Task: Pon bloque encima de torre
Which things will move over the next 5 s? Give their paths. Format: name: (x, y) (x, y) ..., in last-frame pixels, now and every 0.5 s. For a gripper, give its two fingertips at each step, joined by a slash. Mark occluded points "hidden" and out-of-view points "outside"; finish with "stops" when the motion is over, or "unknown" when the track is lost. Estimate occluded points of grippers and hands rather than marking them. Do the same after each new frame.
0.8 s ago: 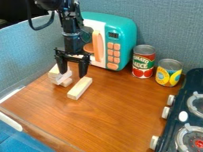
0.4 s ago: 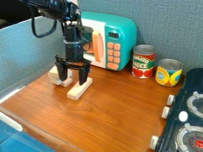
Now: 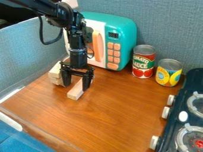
light wooden block: (80, 88) (79, 88) (76, 88) (75, 87) (68, 66) (62, 57) (56, 57) (52, 58) (57, 63) (57, 65) (57, 65)
black robot gripper: (67, 87)/(85, 91) (67, 89)/(84, 93) (69, 89)/(82, 92) (67, 89)/(79, 92) (62, 67)/(75, 70) (56, 58)/(69, 61) (50, 58)/(63, 61) (46, 60)/(59, 62) (50, 65)/(63, 68) (50, 65)/(65, 67) (48, 64)/(66, 65)

